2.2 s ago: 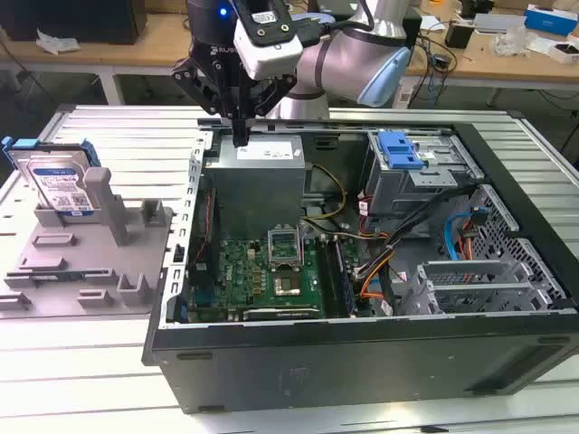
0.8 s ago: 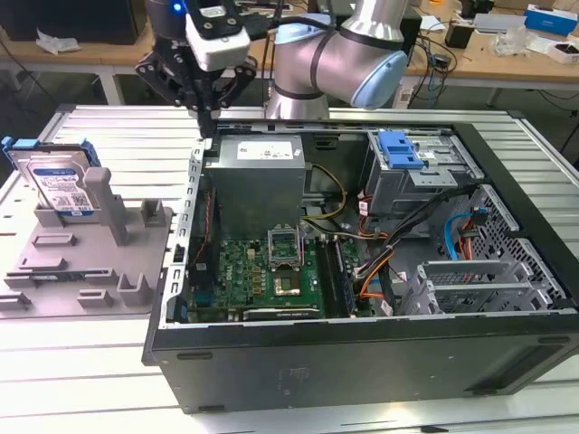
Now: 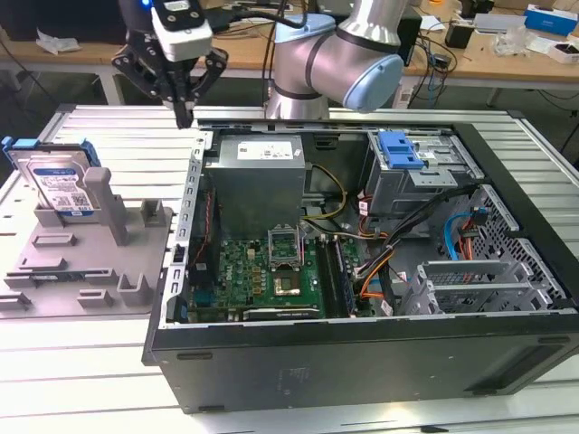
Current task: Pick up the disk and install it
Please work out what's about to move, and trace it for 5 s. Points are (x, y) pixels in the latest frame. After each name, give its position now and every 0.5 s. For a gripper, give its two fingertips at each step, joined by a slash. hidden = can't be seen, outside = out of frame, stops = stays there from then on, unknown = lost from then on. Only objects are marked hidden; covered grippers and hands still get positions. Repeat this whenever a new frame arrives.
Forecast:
gripper: (187, 125)/(186, 125) (168, 121)/(168, 121) (152, 118)/(151, 118) (137, 117)/(136, 117) (122, 116)/(122, 116) (105, 116)/(104, 116) (85, 115)/(85, 115) (79, 115)/(78, 115) stops

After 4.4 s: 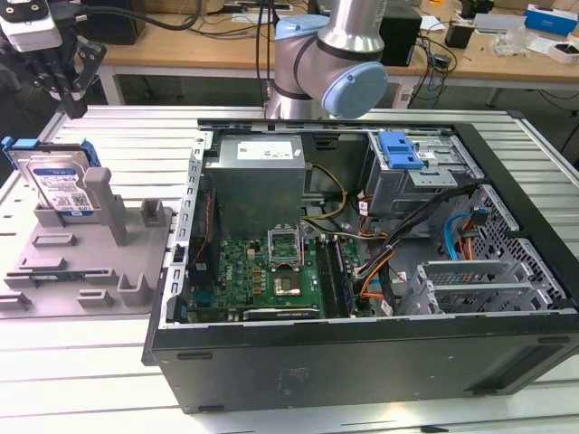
gripper: (79, 115)/(78, 115) (79, 115)/(78, 115) (78, 116)/(78, 116) (77, 116)/(77, 116) (77, 116)/(76, 116) (88, 112)/(63, 118) (89, 111)/(60, 120) (88, 110)/(60, 121) (86, 110)/(60, 122) stops

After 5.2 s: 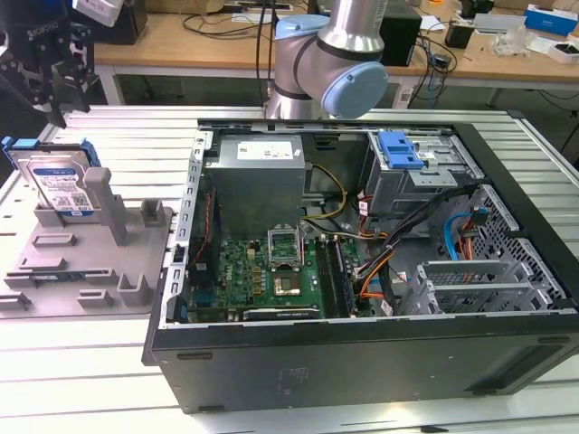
gripper: (82, 112)/(60, 125) (80, 113)/(61, 127) (79, 114)/(62, 128) (78, 114)/(63, 129) (79, 114)/(63, 129) (83, 113)/(69, 128) (71, 115)/(57, 130) (66, 116)/(52, 131) (57, 118)/(43, 132) (43, 121)/(29, 135) (39, 123)/(24, 138)

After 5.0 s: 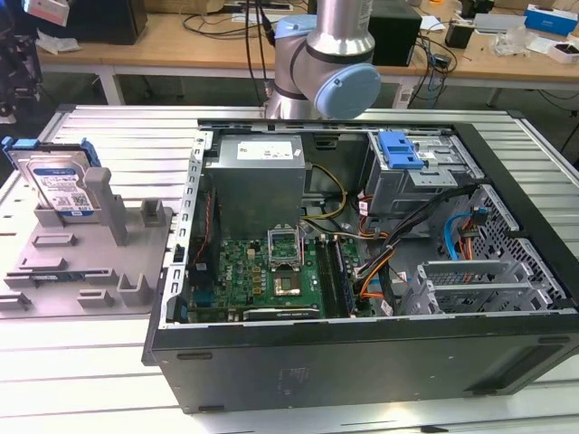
gripper: (39, 123)/(24, 138) (37, 127)/(23, 142) (32, 129)/(19, 145) (32, 130)/(19, 145) (32, 131)/(18, 147) (33, 134)/(19, 149) (34, 135)/(21, 151) (36, 137)/(22, 153) stops

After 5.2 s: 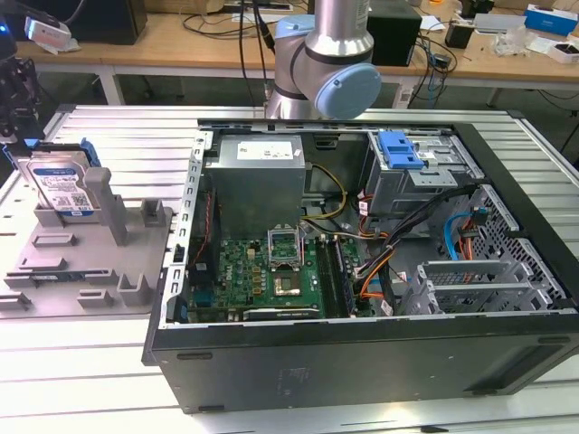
gripper: (37, 141)/(24, 156) (36, 142)/(24, 157) (37, 143)/(24, 159) (37, 144)/(25, 160) (38, 145)/(26, 161) (39, 146)/(27, 161) (40, 148)/(28, 164) (41, 150)/(29, 166) (42, 152)/(30, 167) stops

